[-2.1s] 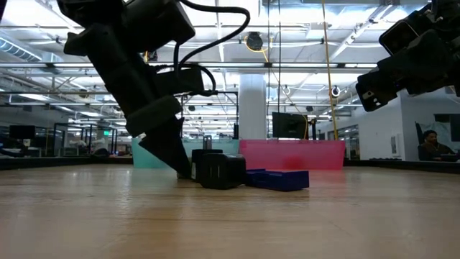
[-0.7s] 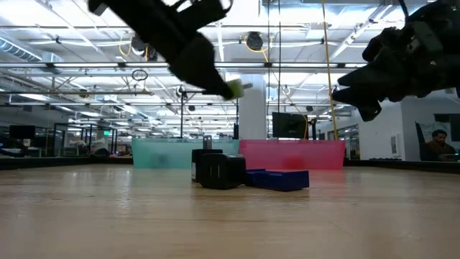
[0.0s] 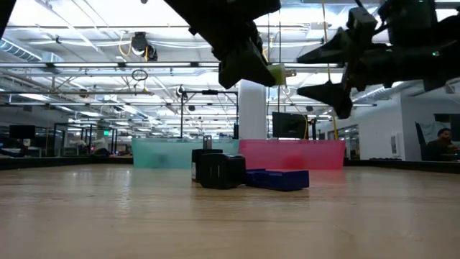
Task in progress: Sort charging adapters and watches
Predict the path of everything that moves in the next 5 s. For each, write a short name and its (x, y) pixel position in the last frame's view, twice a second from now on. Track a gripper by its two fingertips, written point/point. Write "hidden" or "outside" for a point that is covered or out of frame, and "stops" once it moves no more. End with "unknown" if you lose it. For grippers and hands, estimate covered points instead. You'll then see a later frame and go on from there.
yellow-green charging adapter: (277, 74) (275, 77) (273, 76) (274, 74) (273, 71) (292, 65) (304, 79) (295, 102) (302, 117) (308, 132) (311, 151)
robot's left gripper: (270, 72)/(272, 81) (267, 75)/(270, 83) (265, 76)/(268, 84) (265, 77)/(273, 83) (248, 79)/(259, 85) (203, 69)/(212, 62) (154, 62)/(151, 44) (145, 72)/(144, 54) (145, 76)/(145, 59) (145, 80)/(144, 65) (145, 81)/(144, 66)
robot's right gripper: (296, 65)/(296, 92) (269, 63)/(269, 92) (269, 66)/(269, 84) (269, 68)/(269, 81) (271, 67)/(270, 80) (292, 59)/(290, 72) (299, 74)/(299, 85) (292, 99)/(296, 105) (310, 119)/(316, 122) (313, 136)/(319, 138) (313, 137)/(319, 139)

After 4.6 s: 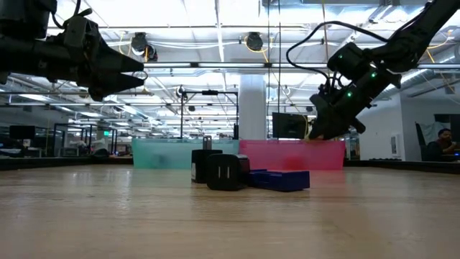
yellow-green charging adapter: (310, 135) (311, 155) (312, 163) (312, 163) (312, 163) (312, 163) (312, 163) (312, 163) hidden hidden hidden
robot's left gripper: (145, 81)/(144, 66) (145, 81)/(144, 66) (145, 82)/(144, 66) (145, 82)/(144, 66) (145, 81)/(145, 63) (161, 60)/(158, 37) (204, 79)/(203, 61) (210, 111)/(212, 97) (210, 112)/(213, 98) stops
robot's right gripper: (313, 137)/(319, 139) (313, 137)/(319, 139) (311, 136)/(320, 139) (287, 91)/(288, 103) (295, 51)/(284, 68) (298, 46)/(286, 63) (315, 60)/(300, 77) (310, 84)/(297, 97) (287, 157)/(276, 159) (322, 167)/(314, 160) (299, 126)/(278, 124)

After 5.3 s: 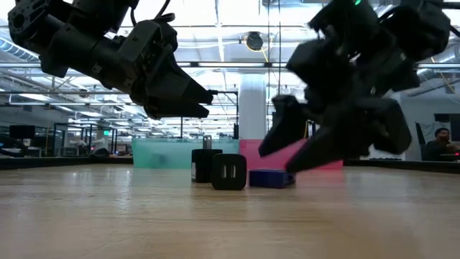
dark blue watch: (272, 178) (267, 179) (267, 180) (267, 180) (295, 177) (290, 176) (282, 175) (283, 177) (282, 177) (302, 152) (275, 118)
black rounded charging adapter: (229, 172) (220, 172) (213, 171) stops
robot's left gripper: (209, 114)/(213, 100) (209, 114)/(213, 100) (209, 115)/(213, 101) (208, 117)/(211, 104) (208, 117)/(211, 103) (208, 117)/(210, 102) (207, 117)/(210, 102) (207, 117)/(210, 102) (207, 117)/(210, 102) (207, 118)/(211, 100) (207, 114)/(221, 91)
robot's right gripper: (289, 165)/(263, 152) (301, 185)/(275, 175) (350, 222)/(330, 216) (359, 223)/(326, 214) (339, 180)/(302, 168) (315, 171)/(284, 155) (304, 176)/(275, 165) (320, 190)/(289, 183) (317, 189)/(300, 186) (319, 151)/(306, 146) (285, 121)/(281, 114)

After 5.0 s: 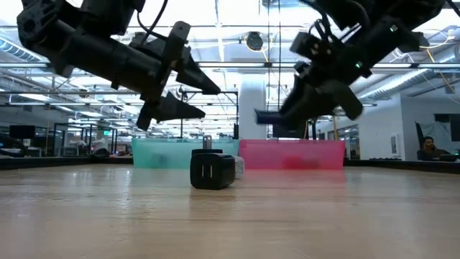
dark blue watch: (275, 118) (269, 106) (264, 94) (258, 81) (259, 84) (261, 89) (262, 92) (262, 93) (246, 82) (220, 63) (204, 88)
robot's left gripper: (207, 114)/(221, 91) (220, 96)/(233, 70) (231, 84)/(246, 59) (235, 93)/(250, 67) (255, 95)/(270, 69) (257, 90)/(270, 62) (255, 93)/(269, 68) (257, 91)/(262, 82) (238, 82)/(242, 78) (214, 61)/(217, 59) (197, 89)/(200, 88)
robot's right gripper: (285, 121)/(281, 114) (273, 104)/(272, 98) (268, 92)/(267, 87) (267, 87)/(265, 83) (268, 90)/(266, 86) (271, 98)/(270, 92) (272, 99)/(271, 93) (272, 100)/(271, 93) (280, 84)/(278, 79) (313, 40)/(307, 45) (338, 29)/(331, 39)

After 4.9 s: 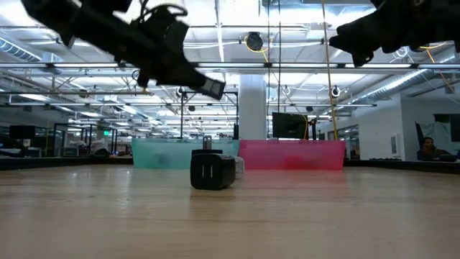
dark blue watch: (208, 86) (191, 97) (175, 114) (170, 126) (168, 149) (168, 154) stops
robot's left gripper: (203, 82)/(206, 80) (184, 93)/(187, 91) (172, 115)/(175, 114) (167, 126)/(170, 125) (166, 126)/(170, 125) (173, 127)/(174, 127) (200, 88)/(200, 87) (202, 78)/(202, 75) (197, 87)/(200, 68) stops
robot's right gripper: (336, 31)/(329, 40) (357, 15)/(344, 28) (348, 25)/(338, 37) (348, 28)/(338, 40) (348, 26)/(338, 37) (348, 26)/(338, 37) (346, 23)/(335, 33) (324, 47)/(313, 56) (263, 116)/(258, 124) (252, 162)/(246, 160) (242, 159)/(233, 151)

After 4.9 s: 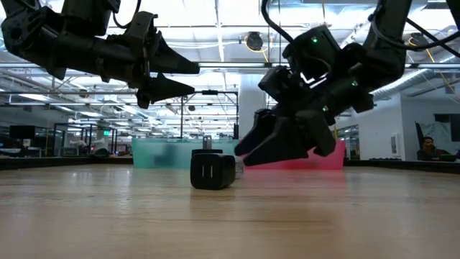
white and purple charging adapter: (233, 168) (233, 168) (233, 168) (233, 168) (237, 166) (263, 132) (290, 98) (313, 73) (313, 76) (311, 87) (308, 93)
robot's left gripper: (195, 90)/(200, 70) (194, 94)/(199, 75) (194, 96)/(199, 78) (194, 96)/(199, 78) (194, 97)/(199, 78) (193, 97)/(198, 81) (168, 81)/(159, 64) (136, 88)/(123, 71) (124, 87)/(109, 72) (122, 93)/(114, 77) (122, 93)/(115, 77)
robot's right gripper: (247, 159)/(238, 152) (235, 174)/(228, 165) (236, 173)/(230, 168) (238, 176)/(234, 172) (241, 169)/(237, 166) (264, 126)/(258, 128) (305, 73)/(297, 79) (314, 73)/(308, 79) (315, 76)/(308, 82) (313, 88)/(308, 93) (307, 95)/(305, 99)

